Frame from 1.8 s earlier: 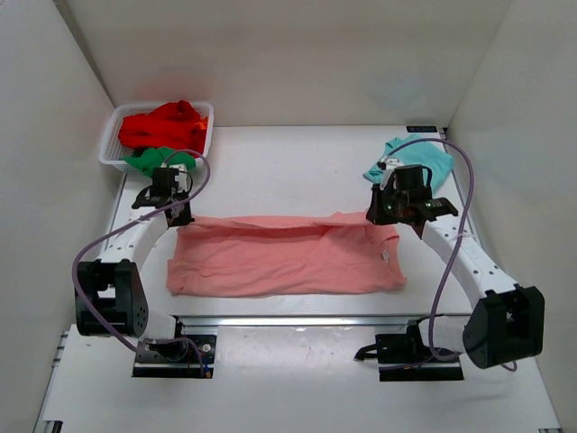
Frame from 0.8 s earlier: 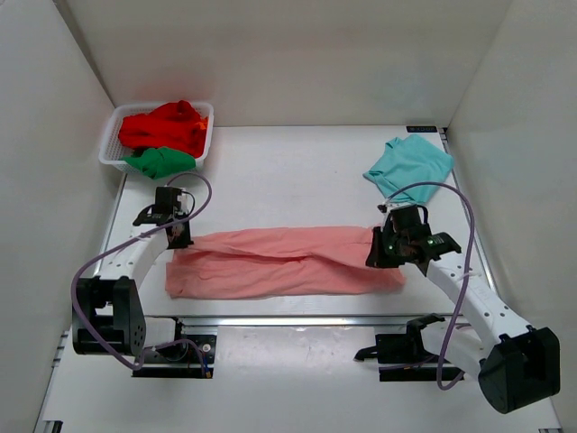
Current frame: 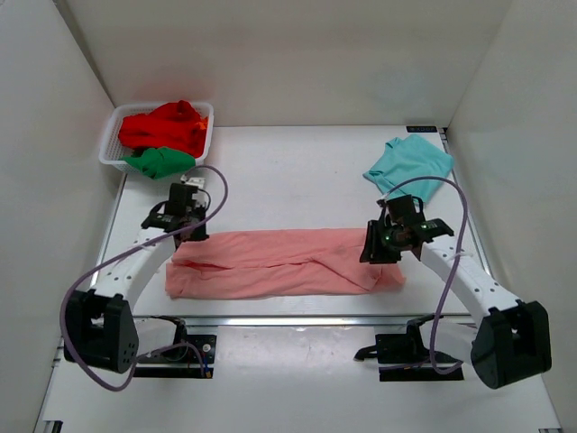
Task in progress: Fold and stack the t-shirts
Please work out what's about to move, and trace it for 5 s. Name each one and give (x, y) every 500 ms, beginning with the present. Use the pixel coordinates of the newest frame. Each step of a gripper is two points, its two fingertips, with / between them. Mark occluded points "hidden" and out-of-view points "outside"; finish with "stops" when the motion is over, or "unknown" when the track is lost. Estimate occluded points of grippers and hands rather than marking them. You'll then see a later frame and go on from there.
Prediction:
pink t-shirt: (286, 263) (275, 247) (285, 232) (285, 232) (285, 231) (295, 227) (303, 223) (303, 223) (303, 224) (303, 226) (304, 230)
robot's left gripper: (199, 233)/(203, 233) (224, 254)/(224, 254) (265, 236)/(265, 236) (284, 182)/(284, 182) (294, 191)/(294, 191) (285, 183)/(285, 183) (285, 162)/(285, 162) (253, 251)/(253, 251) (241, 251)/(241, 251) stops
robot's right gripper: (362, 260)/(370, 261) (338, 230)/(347, 231) (316, 159)/(331, 158) (299, 238)/(300, 237) (284, 285)/(286, 285) (331, 259)/(333, 259) (320, 260)/(325, 258) (323, 271)/(335, 269) (317, 285)/(320, 285) (307, 288)/(309, 288) (321, 304)/(327, 304)

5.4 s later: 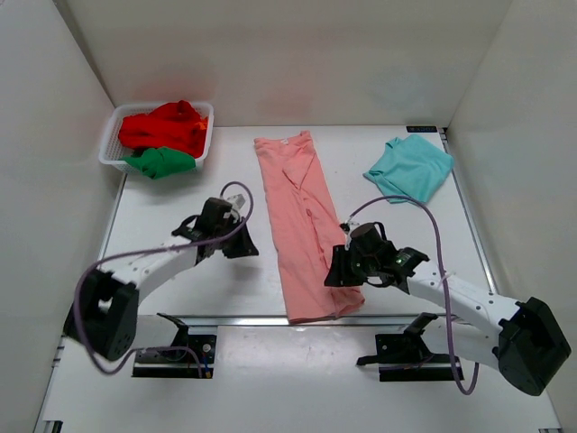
pink t-shirt: (304, 230) (301, 230) (297, 220) (296, 217) (296, 217) (296, 217) (296, 218) (297, 218) (297, 218) (296, 220) (294, 213)
robot's left gripper: (258, 252)/(258, 252) (290, 210)/(290, 210) (287, 192)/(287, 192) (273, 200)/(273, 200) (258, 255)/(258, 255) (257, 277)/(262, 276) (263, 292)/(267, 292) (263, 299)/(268, 299) (254, 295)/(265, 295) (267, 294)/(267, 294) (261, 301)/(261, 301)
robot's right gripper: (325, 283)/(332, 282) (333, 278)/(336, 278) (314, 264)/(321, 262) (321, 284)/(323, 284) (312, 289)/(317, 287) (332, 292)/(343, 293) (336, 299)/(338, 299) (330, 308)/(332, 308) stops

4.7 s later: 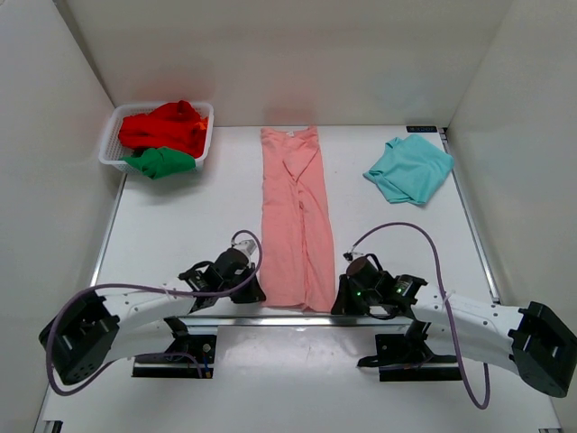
pink t-shirt: (296, 221) (293, 208) (292, 195) (291, 190) (291, 190) (291, 190) (291, 191) (292, 194) (295, 201) (299, 211) (301, 212)
robot's left gripper: (265, 297)/(265, 297) (260, 276)/(260, 276) (262, 212)/(262, 212) (244, 188)/(255, 182) (242, 245)/(250, 243) (248, 232)/(257, 230) (262, 233)/(262, 233) (264, 238)/(267, 237) (262, 259)/(262, 259) (258, 285)/(258, 285) (267, 202)/(267, 202)
robot's right gripper: (332, 312)/(334, 312) (326, 283)/(327, 283) (327, 212)/(328, 212) (328, 189)/(336, 189) (327, 230)/(334, 230) (316, 238)/(323, 238) (319, 249)/(323, 249) (316, 247)/(321, 247) (319, 277)/(320, 277) (331, 301)/(333, 301) (336, 223)/(338, 223)

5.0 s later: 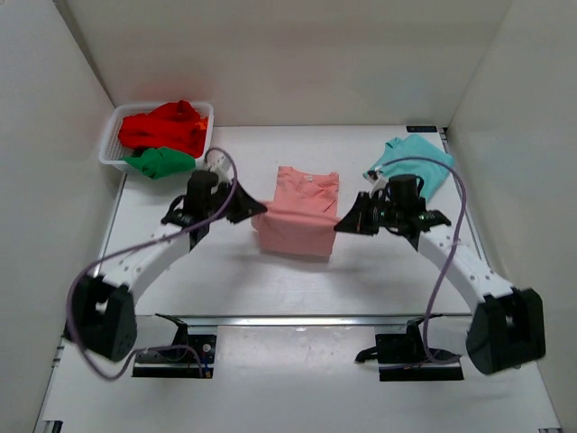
pink t-shirt: (300, 213) (305, 193) (305, 193) (300, 191) (319, 171) (368, 169) (398, 159) (411, 159) (420, 164) (425, 161) (430, 160)
robot's left gripper: (265, 208)/(265, 208) (273, 159)/(278, 154) (280, 175)/(284, 172) (278, 200)/(278, 200) (270, 203)/(271, 203) (261, 207)/(262, 207) (260, 217)/(260, 217) (262, 222)/(262, 222) (264, 220)/(264, 220) (265, 224)/(265, 224) (266, 225)/(266, 225)
robot's right gripper: (335, 228)/(337, 229) (342, 156)/(356, 161) (328, 197)/(348, 205) (306, 186)/(321, 199) (319, 174)/(321, 175) (390, 158)/(392, 160) (400, 151)/(403, 152) (423, 155)/(427, 156) (422, 164)/(433, 164) (446, 142)/(468, 143) (409, 144)/(428, 144)

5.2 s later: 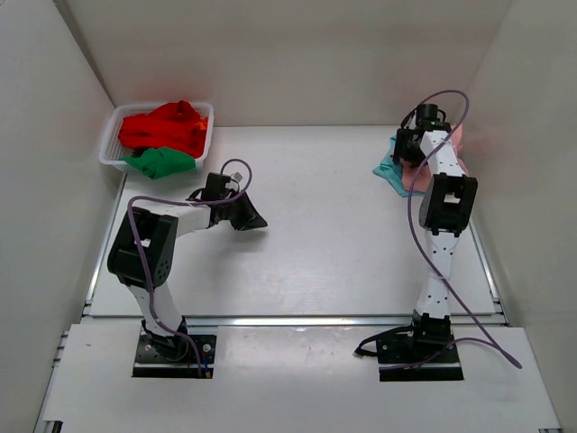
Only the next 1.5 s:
robot's left gripper: (265, 224)/(265, 224) (266, 223)/(266, 222) (252, 212)/(268, 211) unknown
robot's right gripper: (397, 163)/(413, 165) (393, 154)/(411, 160) (381, 146)/(414, 149) unknown

